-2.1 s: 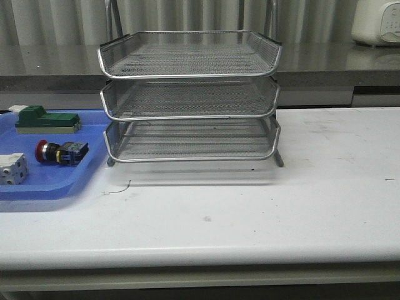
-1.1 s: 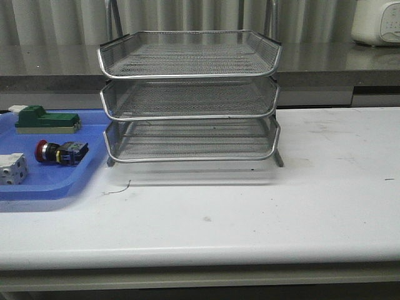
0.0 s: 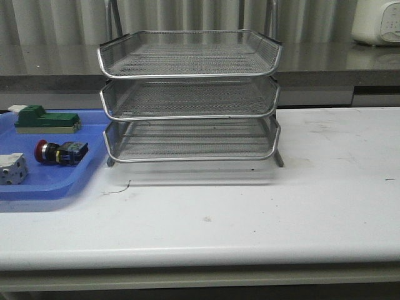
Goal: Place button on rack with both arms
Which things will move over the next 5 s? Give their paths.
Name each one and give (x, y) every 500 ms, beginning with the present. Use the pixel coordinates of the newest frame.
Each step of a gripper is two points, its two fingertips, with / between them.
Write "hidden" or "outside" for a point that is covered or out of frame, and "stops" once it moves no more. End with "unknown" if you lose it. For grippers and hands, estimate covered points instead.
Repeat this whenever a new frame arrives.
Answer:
silver wire mesh tray: (189, 98) (189, 98) (189, 98) (189, 98) (189, 98) (189, 98) (189, 98) (189, 98) (188, 100) (187, 107) (185, 123)
robot's right gripper: outside outside outside (382, 102)/outside (294, 85)/(315, 110) (269, 91)/(283, 111) (263, 92)/(274, 109) (267, 97)/(270, 103) (266, 98)/(270, 103) (272, 113)/(275, 118) (285, 141)/(289, 147)

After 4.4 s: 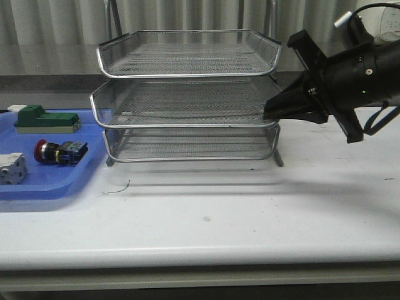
silver wire mesh tray: (188, 103) (185, 119) (186, 137) stops
robot's right gripper: (269, 109)/(273, 114) (282, 134)/(286, 140) (296, 161)/(300, 168) (290, 161)/(310, 189) (352, 69)/(360, 82) outside outside outside stops

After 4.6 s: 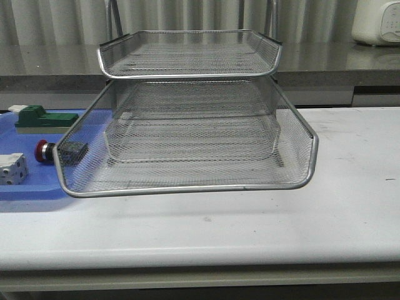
red push button switch: (61, 152) (61, 152) (61, 152) (61, 152) (61, 152) (61, 149) (62, 144) (62, 139) (22, 106) (4, 19) hidden
robot's left gripper: outside outside (20, 111)/(41, 127) (40, 140)/(58, 154) (52, 147)/(69, 161) (55, 155)/(72, 169) (59, 157)/(69, 165) (62, 152)/(70, 159) (17, 112)/(27, 116) outside outside

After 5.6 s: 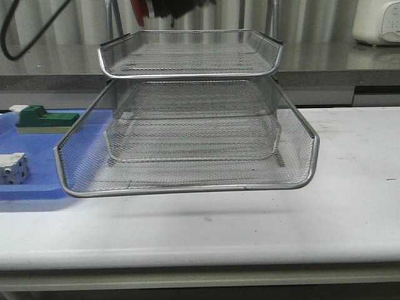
red push button switch: (173, 6) (182, 85) (182, 122) (177, 135) stops
robot's left gripper: (172, 9)/(183, 11) (185, 118)/(196, 125) (184, 128)/(197, 137) (182, 115)/(199, 125) (173, 51)/(178, 52) (19, 57)/(19, 57) outside outside stops
robot's right gripper: outside outside outside outside outside outside outside outside outside outside (326, 50)/(326, 50)

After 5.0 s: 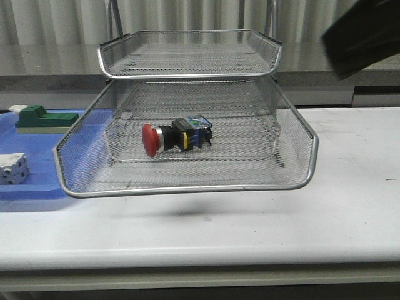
red push button switch: (177, 135) (177, 135) (177, 135) (179, 136) (176, 123) (176, 119) (179, 99) (180, 95) stops
silver wire mesh tray: (186, 139) (186, 139) (186, 139) (187, 139) (188, 125) (188, 119) (189, 104) (189, 99) stops
robot's right gripper: (335, 45)/(335, 45) (167, 225)/(167, 225) (171, 241)/(171, 241) (171, 234)/(171, 234) (168, 205)/(168, 205) (173, 190)/(173, 190) (178, 144)/(178, 144) (170, 135)/(170, 135) (177, 92)/(177, 92) (369, 22)/(369, 22) outside

